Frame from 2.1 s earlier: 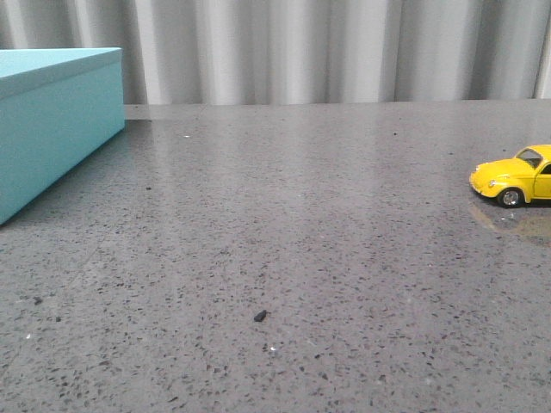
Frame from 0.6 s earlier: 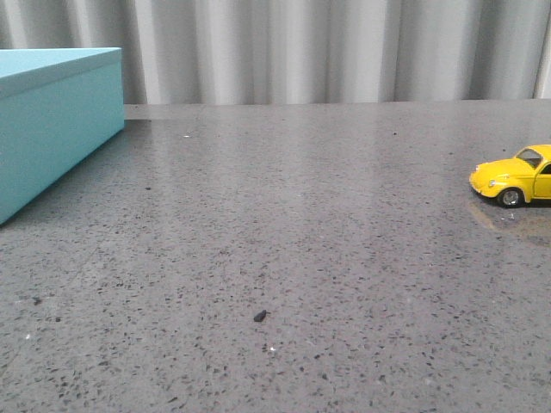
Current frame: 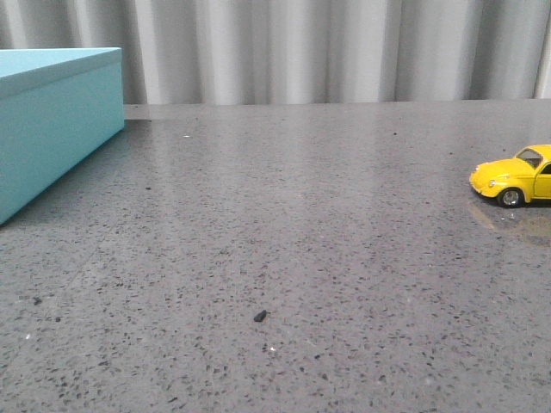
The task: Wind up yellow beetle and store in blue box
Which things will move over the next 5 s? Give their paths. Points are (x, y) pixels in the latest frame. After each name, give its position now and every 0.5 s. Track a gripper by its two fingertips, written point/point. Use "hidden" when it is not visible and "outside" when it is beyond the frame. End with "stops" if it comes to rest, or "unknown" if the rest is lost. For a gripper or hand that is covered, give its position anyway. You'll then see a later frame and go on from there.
robot's right gripper: outside outside outside outside outside outside outside outside (520, 114)/(520, 114) (510, 140)/(511, 140) (507, 144)/(507, 144)

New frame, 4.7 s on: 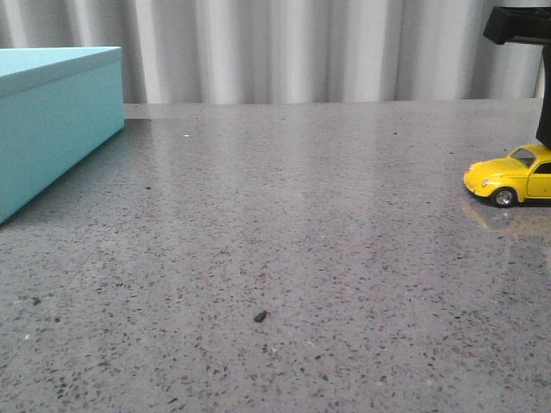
yellow toy beetle car: (522, 176) (530, 177) (543, 177) hidden hidden (280, 178) (127, 180) (102, 181) stops
robot's right gripper: (508, 144)/(508, 144) (512, 147)/(512, 147) (548, 150)/(548, 150) outside outside outside outside outside outside stops

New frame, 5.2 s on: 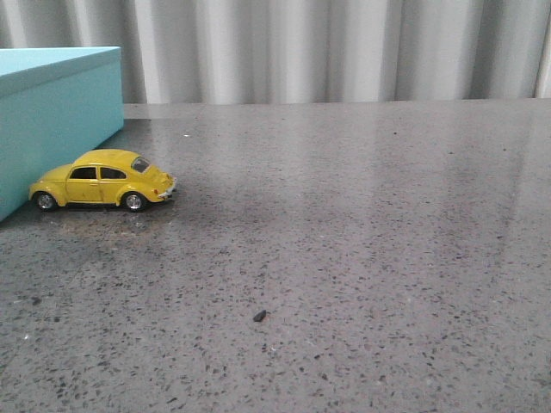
yellow toy beetle car: (102, 181) (102, 181) (102, 181) (105, 181) (110, 162) (120, 116) (130, 69) hidden hidden hidden hidden
robot's left gripper: outside (119, 23)/(128, 47) (126, 113)/(128, 142) (121, 145)/(119, 176) (129, 160)/(127, 191) (132, 164)/(130, 188) (146, 90)/(146, 109) outside outside outside outside

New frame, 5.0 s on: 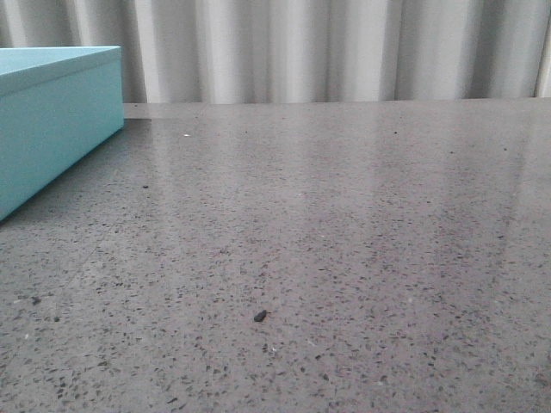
robot's left gripper: outside outside/(3, 118) outside/(4, 100) outside outside outside outside outside outside outside outside

